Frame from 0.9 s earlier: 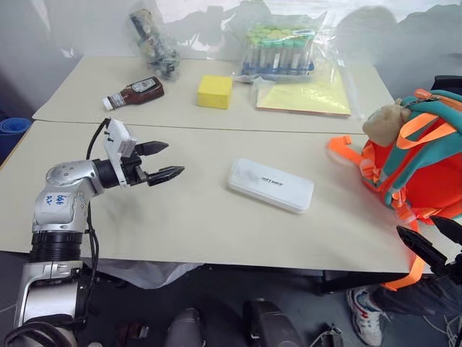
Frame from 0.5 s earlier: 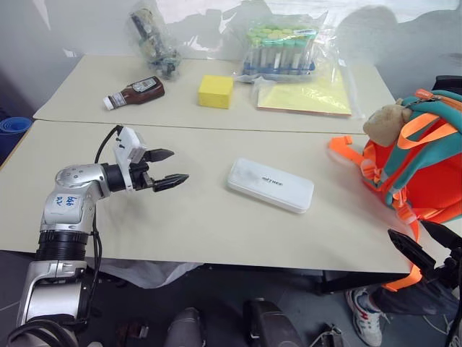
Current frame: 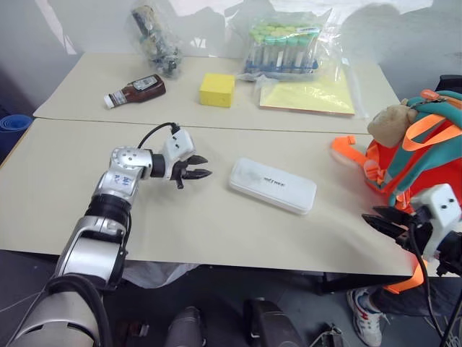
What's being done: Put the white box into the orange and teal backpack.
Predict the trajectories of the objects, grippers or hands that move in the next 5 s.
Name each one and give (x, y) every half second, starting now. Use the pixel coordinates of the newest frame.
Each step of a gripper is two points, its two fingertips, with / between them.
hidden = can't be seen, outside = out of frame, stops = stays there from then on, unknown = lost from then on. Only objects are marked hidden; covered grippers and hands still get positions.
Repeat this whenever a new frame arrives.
white box: (271, 185) (275, 188) (279, 190) (281, 189) (282, 187) (275, 178) (271, 152) (266, 127) (259, 110) (260, 127) (261, 144)
orange and teal backpack: (423, 158) (423, 158) (423, 158) (423, 158) (423, 158) (423, 158) (422, 156) (421, 152) (408, 155) (382, 169) (357, 184)
beige plush keychain: (386, 124) (386, 124) (386, 124) (386, 124) (386, 124) (386, 124) (382, 122) (380, 117) (365, 127) (336, 153) (307, 179)
left gripper: (212, 173)/(208, 160) (224, 185)/(221, 178) (223, 190)/(220, 188) (247, 190)/(243, 190) (271, 192)/(265, 194) (260, 179)/(255, 182) (246, 156)/(241, 160) (236, 135)/(232, 140) (229, 122)/(225, 126) (233, 137)/(229, 137) (237, 153)/(234, 149)
right gripper: (362, 215)/(373, 207) (338, 205)/(345, 199) (322, 196)/(325, 193) (323, 197)/(326, 193) (323, 197)/(326, 192) (335, 206)/(341, 202) (367, 196)/(376, 195) (371, 166)/(381, 167) (357, 164)/(367, 163) (350, 194)/(362, 187) (344, 223)/(357, 211)

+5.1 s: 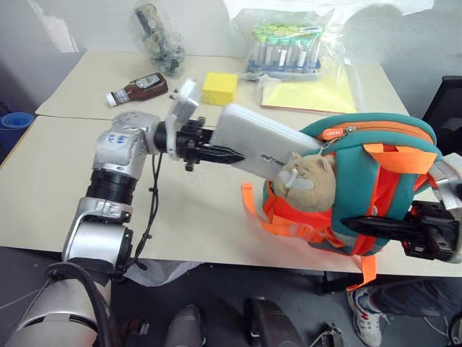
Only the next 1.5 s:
orange and teal backpack: (354, 183) (338, 177) (344, 173) (345, 170)
beige plush keychain: (305, 182) (284, 177) (286, 167) (297, 156)
left gripper: (245, 158)/(242, 152) (265, 162)/(264, 137) (266, 170)/(269, 137) (288, 165)/(288, 145)
right gripper: (340, 221)/(352, 209) (321, 212)/(334, 202) (316, 205)/(329, 196) (314, 203)/(327, 194)

